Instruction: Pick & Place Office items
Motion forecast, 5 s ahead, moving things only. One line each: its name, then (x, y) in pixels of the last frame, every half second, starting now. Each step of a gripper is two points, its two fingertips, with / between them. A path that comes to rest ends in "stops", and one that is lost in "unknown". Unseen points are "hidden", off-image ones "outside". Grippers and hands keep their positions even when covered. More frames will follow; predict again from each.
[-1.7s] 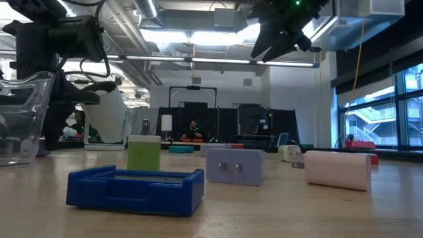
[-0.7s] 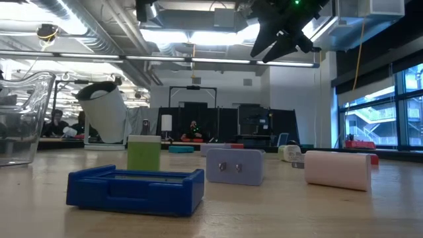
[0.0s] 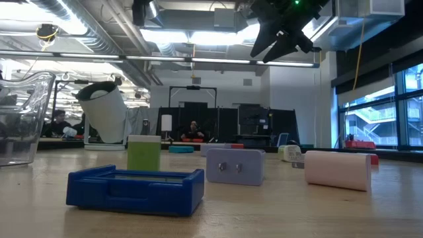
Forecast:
robot's left gripper: outside outside outside outside outside (65, 39)/(83, 16) (120, 23)/(130, 7) (117, 29)/(127, 10) (92, 21)/outside (45, 57)/(35, 36) (40, 68)/(25, 52)
robot's right gripper: (252, 57)/(263, 62) (252, 57)/(263, 62) (252, 57)/(262, 61) (249, 53)/(257, 61) (249, 53)/(257, 61) (247, 49)/(254, 60) (253, 56)/(260, 66) (253, 57)/(260, 67) (269, 66)/(274, 76) (304, 105)/(308, 107) (333, 136)/(320, 137)

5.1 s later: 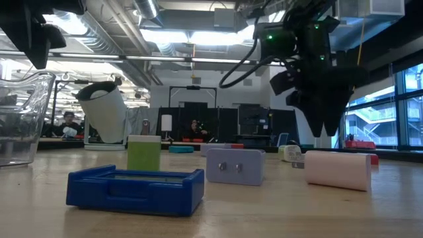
small white adapter: (313, 158) (313, 158) (313, 158) (314, 156) (317, 116) (347, 54) (411, 34) hidden hidden hidden hidden
robot's left gripper: (40, 68)/(25, 52) (41, 68)/(25, 52) (55, 70)/(44, 57) (62, 69)/(55, 57) (103, 57)/(112, 45) (137, 19)/(145, 8) (142, 15)/(147, 1) outside outside outside outside
robot's right gripper: (332, 136)/(318, 137) (336, 151)/(321, 150) (334, 164)/(320, 162) (332, 164)/(324, 163) (315, 118)/(312, 122) (358, 40)/(353, 56) outside outside outside outside outside

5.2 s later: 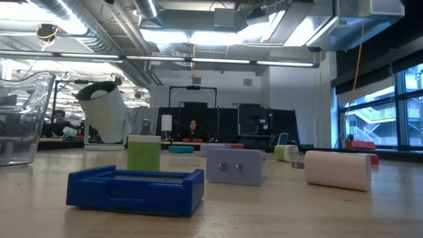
small red block: (367, 159) (367, 159) (367, 159) (367, 159) (369, 159) (372, 159) (334, 132) (286, 74) (266, 21) hidden hidden
robot's right gripper: outside (362, 52)/(370, 67) (341, 119)/(377, 125) (356, 149)/(393, 154) (354, 162)/(389, 165) (359, 162)/(378, 163) (316, 135)/(331, 137) (266, 70)/(277, 74) (252, 18)/(262, 24) outside/(295, 5) outside

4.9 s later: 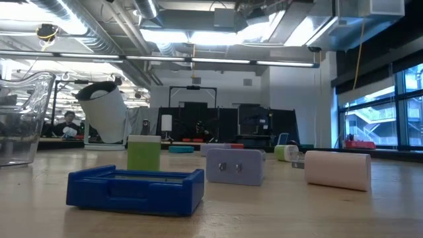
pink wall charger: (337, 171) (337, 171) (337, 171) (337, 171) (337, 171) (337, 171) (337, 171) (337, 171) (337, 168) (310, 122) (274, 61)
robot's left gripper: outside outside outside outside outside outside (161, 5)/outside outside stops
robot's right gripper: outside outside outside outside outside (388, 21)/(383, 44) (342, 48)/(335, 71) (325, 126)/(319, 137) (332, 185)/(329, 178) (328, 174)/(329, 173) (246, 31)/(255, 48)

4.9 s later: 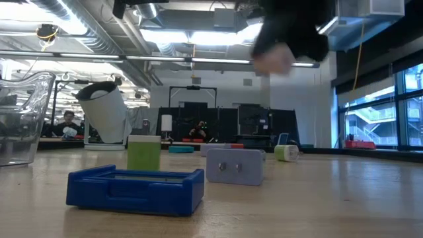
pink wall charger: (274, 61) hidden hidden (243, 8) (241, 5) (240, 4) (240, 3) (240, 3) (239, 3) (232, 3) (217, 4)
robot's left gripper: (169, 0)/outside (167, 2)/outside outside outside outside outside outside outside outside outside outside
robot's right gripper: (257, 59)/(266, 74) outside outside outside outside outside outside outside outside outside/(217, 1) outside/(252, 28)

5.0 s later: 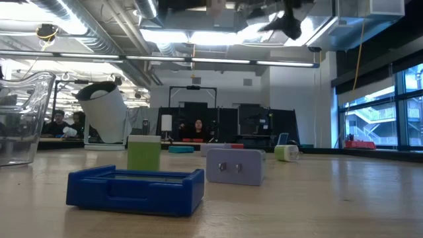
pink wall charger: (215, 4) (189, 10) (28, 15) hidden hidden hidden hidden hidden hidden hidden hidden
green and white wall charger: (286, 153) (286, 153) (286, 153) (286, 153) (286, 153) (286, 153) (286, 153) (286, 153) (288, 153) (289, 153) (276, 118)
robot's left gripper: (211, 2)/outside (188, 19)/outside outside outside outside outside outside (117, 12)/outside outside outside outside
robot's right gripper: (245, 6)/(255, 33) (270, 52)/(285, 65) (274, 63)/(289, 74) (271, 86)/(284, 90) (268, 89)/(281, 93) (266, 88)/(281, 94) (278, 108)/(296, 108) (281, 137)/(299, 131) (278, 152)/(294, 145) (279, 157)/(293, 152) (282, 160)/(289, 158)

